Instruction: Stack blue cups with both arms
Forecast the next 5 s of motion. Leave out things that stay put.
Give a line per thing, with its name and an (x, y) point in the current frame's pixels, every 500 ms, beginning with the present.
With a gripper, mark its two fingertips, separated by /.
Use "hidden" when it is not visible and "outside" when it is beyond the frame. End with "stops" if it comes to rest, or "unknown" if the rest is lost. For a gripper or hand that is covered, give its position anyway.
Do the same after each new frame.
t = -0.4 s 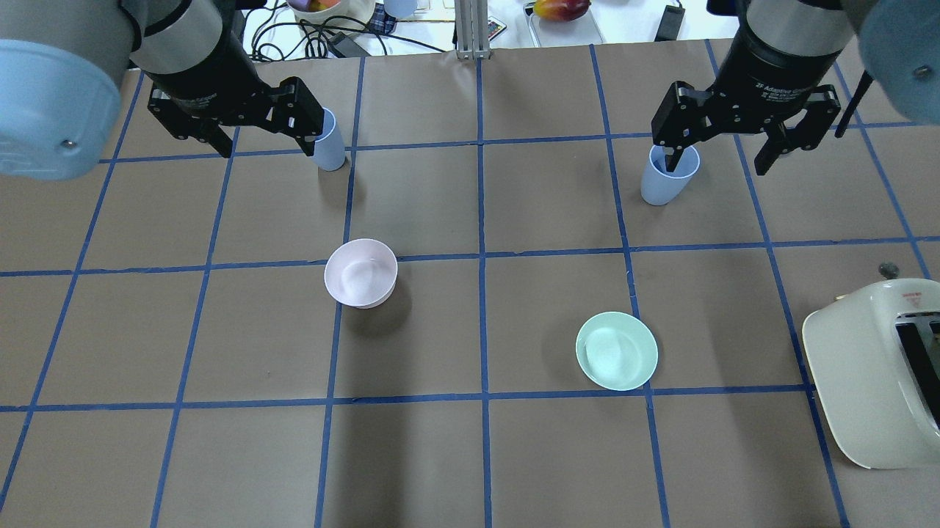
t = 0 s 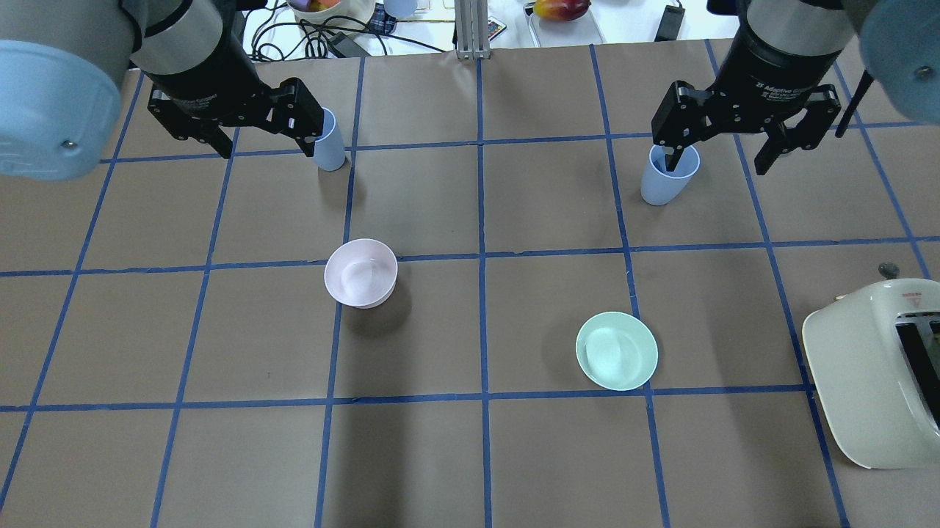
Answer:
blue cup: (320, 138) (320, 138) (320, 138) (320, 138) (320, 138) (320, 138) (315, 137) (341, 128) (434, 170) (482, 226) (484, 230)
blue cup: (668, 172) (668, 172) (668, 172) (668, 172) (668, 172) (668, 172) (668, 172) (668, 172) (668, 172) (677, 161) (675, 146)
robot's left gripper: (235, 153)/(309, 150) (237, 156)/(311, 154) (246, 147)/(318, 146) (274, 87)/(336, 92) (294, 86)/(344, 94) (307, 114)/(349, 121) (327, 128)/(334, 130) (343, 114)/(346, 114) (460, 160)/(462, 160) (504, 214)/(506, 214) (472, 202)/(506, 202)
robot's right gripper: (671, 166)/(753, 169) (671, 166)/(753, 169) (672, 161)/(754, 165) (673, 152)/(752, 157) (687, 107)/(756, 109) (671, 118)/(729, 116) (671, 148)/(725, 145) (666, 163)/(716, 161) (683, 168)/(697, 167) (699, 158)/(701, 158) (701, 142)/(703, 142)

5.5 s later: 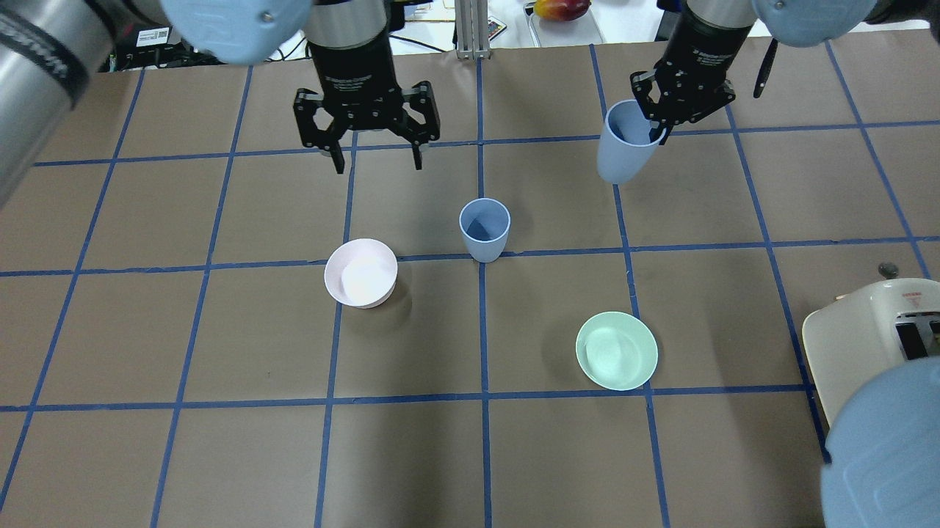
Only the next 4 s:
blue cup: (626, 141) (537, 168) (492, 186) (488, 194) (487, 202) (486, 209) stops
robot's left gripper: (347, 172)/(418, 168) (275, 177)/(348, 171) (271, 158)/(340, 155) (270, 164)/(339, 160) (269, 167)/(339, 163) stops
robot's right gripper: (654, 141)/(657, 141) (552, 169)/(556, 169) (518, 187)/(521, 187) (514, 190)/(517, 191) (512, 193)/(518, 194) (496, 181)/(543, 184) (555, 132)/(622, 132) (644, 168)/(719, 166) (666, 188)/(746, 188)

